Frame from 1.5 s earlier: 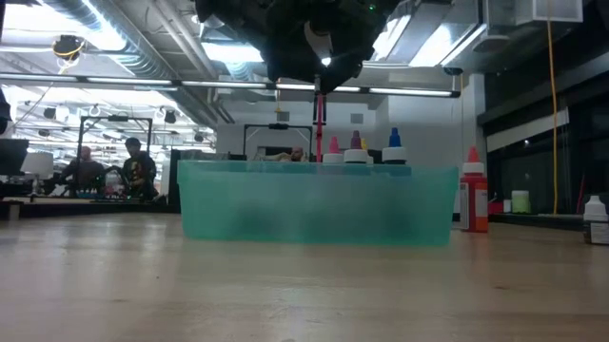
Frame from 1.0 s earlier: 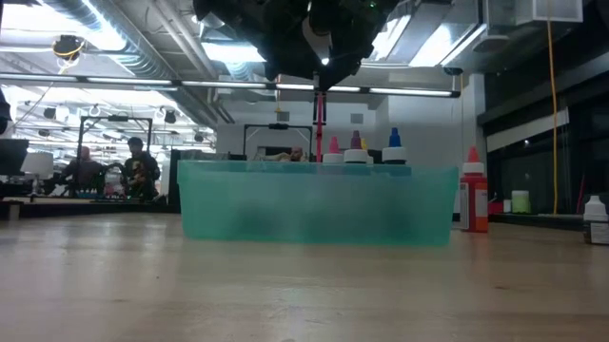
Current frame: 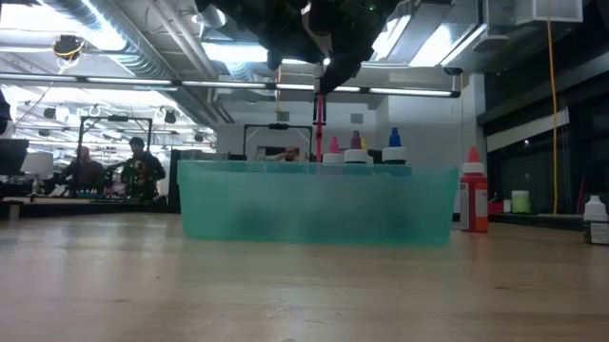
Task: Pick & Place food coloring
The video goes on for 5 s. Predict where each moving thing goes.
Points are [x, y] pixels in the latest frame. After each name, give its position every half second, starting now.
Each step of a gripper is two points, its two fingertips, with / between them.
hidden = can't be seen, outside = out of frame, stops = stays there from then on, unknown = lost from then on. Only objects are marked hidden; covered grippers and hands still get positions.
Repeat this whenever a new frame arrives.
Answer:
small dark food coloring bottle: [317, 82] [316, 82] [316, 83] [315, 84] [315, 84] [315, 84] [315, 84] [315, 81] [305, 75] [291, 81] [292, 105]
robot's left gripper: [324, 61]/[324, 61] [324, 63]/[325, 60] [322, 56]/[323, 52] [304, 69]/[307, 58] [310, 73]/[313, 62] [315, 75]/[317, 67] [316, 78]/[317, 72] [316, 76]/[317, 73] [309, 68]/[310, 65] [294, 67]/[293, 63] [287, 101]/[285, 98]
robot's right gripper: [322, 84]/[322, 88] [321, 84]/[321, 86] [321, 84]/[321, 86] [321, 83]/[321, 85] [320, 83]/[320, 85] [320, 82]/[320, 85] [320, 82]/[320, 85] [320, 82]/[320, 85] [333, 66]/[333, 74] [361, 47]/[363, 55] [362, 19]/[368, 30]

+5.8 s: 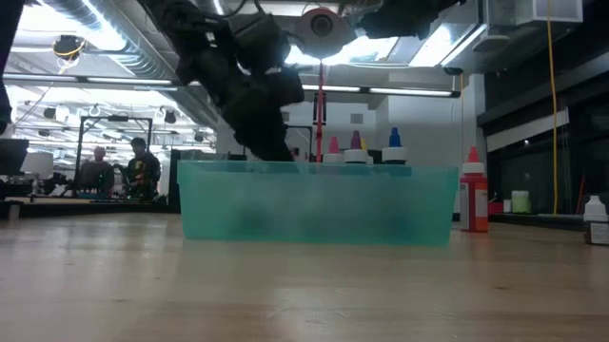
robot's left gripper: [298, 172]/[297, 171] [300, 200]/[300, 199] [296, 202]/[296, 202] [295, 203]/[294, 203] [301, 137]/[301, 134] [282, 101]/[284, 98] [267, 117]/[267, 115] [275, 112]/[275, 110] [276, 109]/[277, 105] [276, 109]/[278, 104] [279, 107]/[282, 102]
robot's right gripper: [364, 24]/[368, 32] [365, 25]/[368, 33] [365, 25]/[368, 33] [365, 25]/[368, 33] [365, 25]/[368, 33] [407, 50]/[405, 58] [548, 46]/[547, 58] outside [589, 198]/outside [591, 216]/outside [596, 216]/[605, 218]

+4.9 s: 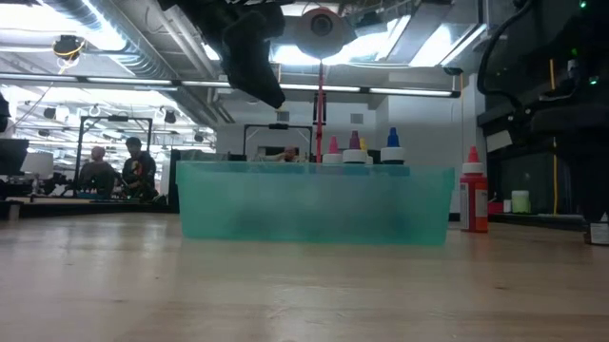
dark bottle with white cap: [597, 222] [580, 210] [533, 146] [493, 87] [460, 68] [426, 49] [388, 22] [316, 87] [278, 137] [290, 163] hidden
robot's left gripper: [279, 107]/[282, 102] [275, 110]/[278, 106] [268, 87]/[271, 81] [251, 21]/[252, 8] [245, 0]/outside outside outside outside outside outside outside
robot's right gripper: [596, 216]/[606, 218] [591, 213]/[597, 216] [537, 141]/[540, 147] [495, 76]/[494, 85] [446, 73]/[440, 82] [435, 31]/[424, 40] outside/[393, 8] [319, 86]/[319, 91] [276, 127]/[281, 129] [293, 149]/[297, 150] [286, 167]/[291, 168]

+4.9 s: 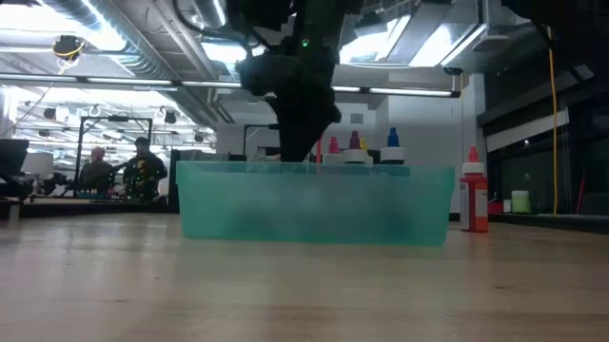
robot's left gripper: outside outside outside outside outside outside outside [204, 23]/[209, 16] [203, 35]/[210, 30] stops
robot's right gripper: [287, 157]/[292, 159] [287, 179]/[291, 180] [287, 197]/[292, 197] [288, 199]/[296, 199] [287, 180]/[296, 181] [300, 96]/[307, 99] [311, 91]/[315, 92] [319, 111]/[319, 116] [341, 150]/[340, 154] [342, 174]/[343, 178] [346, 201]/[347, 205]

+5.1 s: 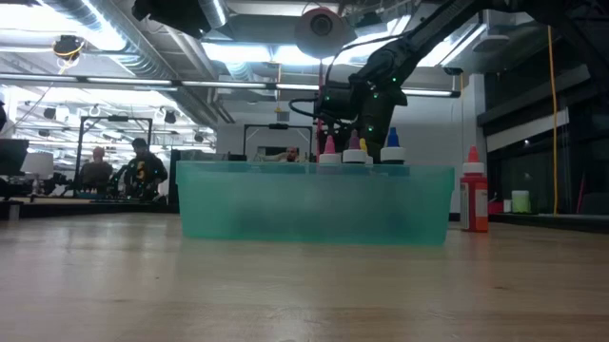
small dark food coloring bottle: hidden hidden hidden [366, 124] [340, 88] [299, 130] [288, 166] hidden hidden hidden hidden
robot's right gripper: [346, 204]/[347, 207] [345, 205]/[346, 206] [347, 204]/[348, 205] [361, 114]/[361, 117] [347, 59]/[346, 64] [289, 103]/[291, 108] [288, 157]/[289, 159] [278, 165]/[280, 168] [278, 187]/[280, 189] [276, 192]/[280, 194] [281, 183]/[287, 187]

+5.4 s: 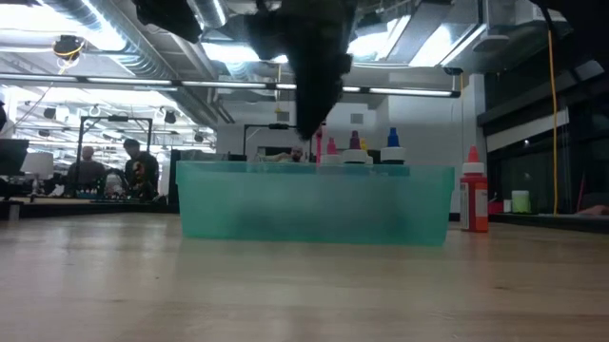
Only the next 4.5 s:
red food coloring bottle: [474, 194] [474, 194] [474, 194] [474, 194] [475, 194] [473, 168] [457, 80] [403, 34] [343, 102] [353, 167]
robot's right gripper: [294, 128]/[298, 136] [367, 73]/[371, 80] [476, 66]/[479, 77] [473, 137]/[486, 146] [471, 194]/[482, 192] [466, 185]/[472, 186] [461, 57]/[461, 69] outside [338, 84]/[340, 92] [347, 147]/[349, 151]

